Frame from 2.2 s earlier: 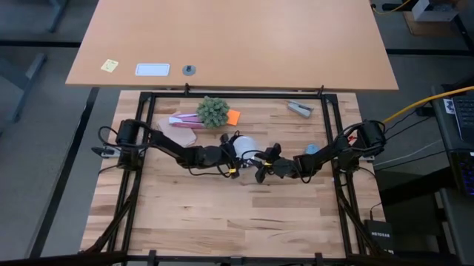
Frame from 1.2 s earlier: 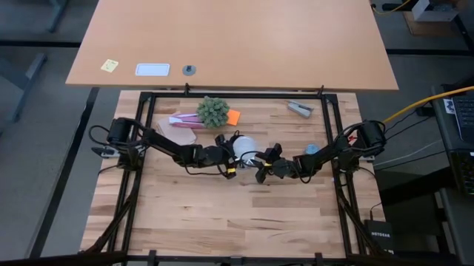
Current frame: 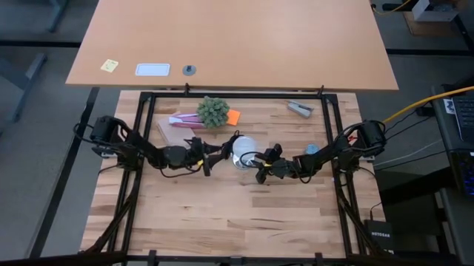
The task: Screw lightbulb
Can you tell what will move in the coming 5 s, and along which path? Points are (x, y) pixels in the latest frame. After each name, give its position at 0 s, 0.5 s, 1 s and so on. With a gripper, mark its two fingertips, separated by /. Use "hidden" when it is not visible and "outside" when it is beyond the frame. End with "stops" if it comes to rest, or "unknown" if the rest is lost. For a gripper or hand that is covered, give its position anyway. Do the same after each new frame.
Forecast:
robot's left gripper: (223, 149)/(226, 157) (234, 152)/(237, 163) (240, 149)/(244, 159) (246, 147)/(249, 157) (246, 149)/(248, 155) (246, 149)/(248, 155) (246, 149)/(248, 155) (246, 150)/(248, 156) (247, 155)/(249, 161) stops
robot's right gripper: (251, 160)/(255, 156) (251, 160)/(255, 156) (251, 160)/(255, 156) (252, 160)/(255, 156) (255, 148)/(259, 145) (256, 154)/(259, 151) (254, 163)/(258, 159) (254, 159)/(258, 155) (252, 153)/(256, 150) (251, 166)/(254, 162) (246, 167)/(250, 162)

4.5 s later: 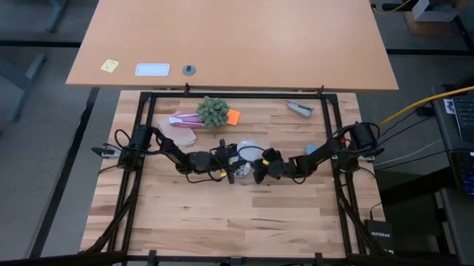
robot's right gripper: (251, 166)/(254, 162) (246, 167)/(250, 162) (259, 151)/(263, 146) (258, 150)/(261, 145) (254, 147)/(257, 142) (255, 146)/(255, 146) (262, 155)/(262, 155) (263, 175)/(263, 174) (256, 191)/(257, 191) (244, 188)/(244, 188) (243, 188)/(243, 187)

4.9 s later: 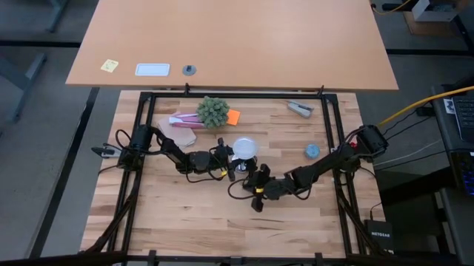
robot's right gripper: (243, 187)/(243, 186) (241, 186)/(243, 179) (247, 194)/(248, 187) (249, 186)/(251, 179) (253, 185)/(256, 179) (254, 178)/(257, 171) (253, 161)/(257, 155) (255, 164)/(259, 158) (247, 185)/(250, 179) (241, 177)/(244, 170) (253, 172)/(256, 166)

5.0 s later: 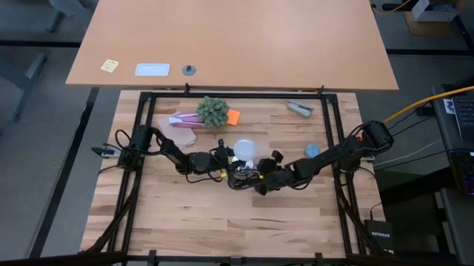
robot's right gripper: (253, 172)/(256, 166) (251, 179)/(255, 173) (234, 180)/(238, 174) (233, 168)/(237, 162) (239, 174)/(242, 167) (251, 166)/(254, 159) (248, 171)/(252, 165) (236, 179)/(240, 174) (241, 172)/(245, 166) (254, 159)/(258, 153) (252, 164)/(256, 158)

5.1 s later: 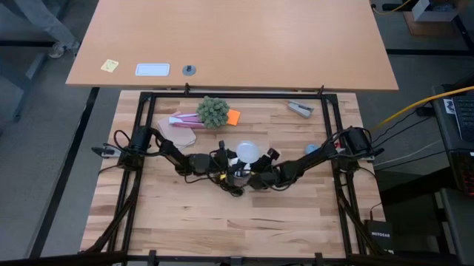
robot's right gripper: (251, 168)/(255, 162) (239, 182)/(242, 176) (243, 179)/(246, 173) (247, 173)/(250, 166) (250, 174)/(253, 167) (251, 169)/(254, 163) (256, 153)/(260, 147) (258, 153)/(263, 148) (257, 158)/(261, 153) (251, 167)/(256, 162) (248, 174)/(252, 169)

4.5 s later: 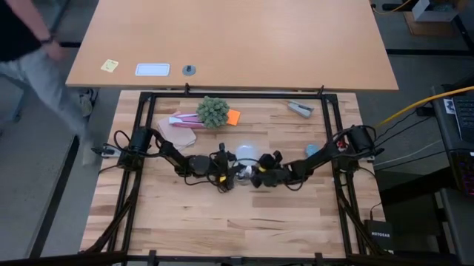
white lightbulb: (247, 156) (250, 153) (254, 151) stops
chrome lamp base with socket: (243, 168) (247, 166) (250, 164) stops
robot's left gripper: (246, 157)/(248, 163) (245, 156)/(248, 162) (249, 152)/(252, 158) (256, 152)/(258, 158) stops
robot's right gripper: (251, 167)/(256, 162) (248, 174)/(252, 169) (256, 164)/(261, 159) (265, 153)/(271, 148) (265, 158)/(270, 154) (257, 168)/(261, 163) (257, 165)/(262, 160) (271, 163)/(275, 156) (280, 158)/(283, 150) (281, 154)/(284, 148) (275, 158)/(278, 153)

